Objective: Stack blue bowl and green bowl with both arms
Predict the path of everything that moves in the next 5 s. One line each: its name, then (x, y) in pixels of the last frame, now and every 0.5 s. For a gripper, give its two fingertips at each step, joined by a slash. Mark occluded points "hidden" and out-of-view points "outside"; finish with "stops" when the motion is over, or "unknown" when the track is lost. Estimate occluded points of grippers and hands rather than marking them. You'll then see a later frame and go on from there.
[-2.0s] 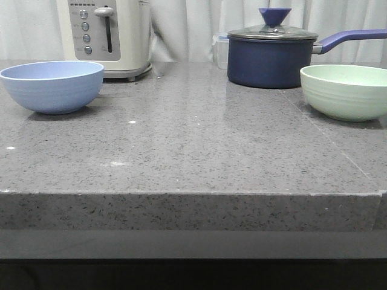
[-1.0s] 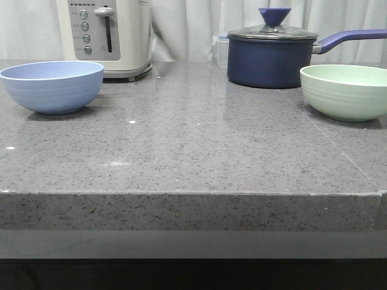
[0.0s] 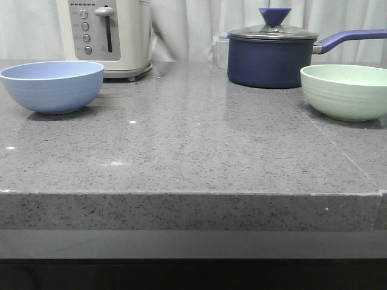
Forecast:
green bowl: (349, 92) (349, 92) (349, 92) (349, 92) (349, 89) (349, 85) (310, 65) (212, 75) (200, 88) (197, 92) (197, 92)
right gripper: outside outside outside outside outside outside (341, 64)/(347, 70) (243, 73)/(250, 77) (228, 84)/(235, 87) (257, 40)/(271, 41) (286, 33)/(300, 35)

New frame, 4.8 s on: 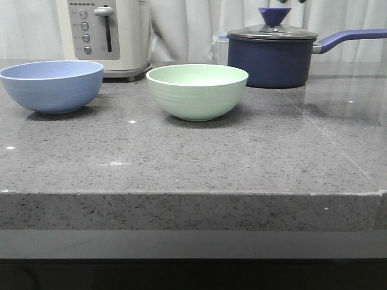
blue bowl: (52, 86) (52, 86) (52, 86) (52, 86) (52, 86) (52, 86) (52, 86) (52, 86) (106, 60) (175, 27) (187, 45)
left gripper: outside outside outside outside outside outside (33, 76)/(2, 83) (29, 83)/(11, 92) (83, 56)/(71, 65) (154, 20)/(145, 28) (163, 37)/(153, 43)
right gripper: (283, 2)/(302, 2) (291, 83)/(298, 88) (256, 92)/(263, 97) (255, 94)/(262, 100) (254, 96)/(262, 102) stops

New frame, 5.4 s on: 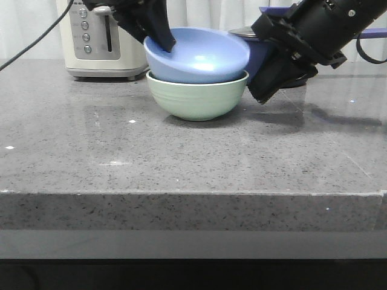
right gripper: (254, 97)/(262, 103) (254, 99)/(261, 106) (253, 100)/(261, 108) (278, 92)/(286, 99) (317, 79)/(326, 85) outside outside outside outside outside outside

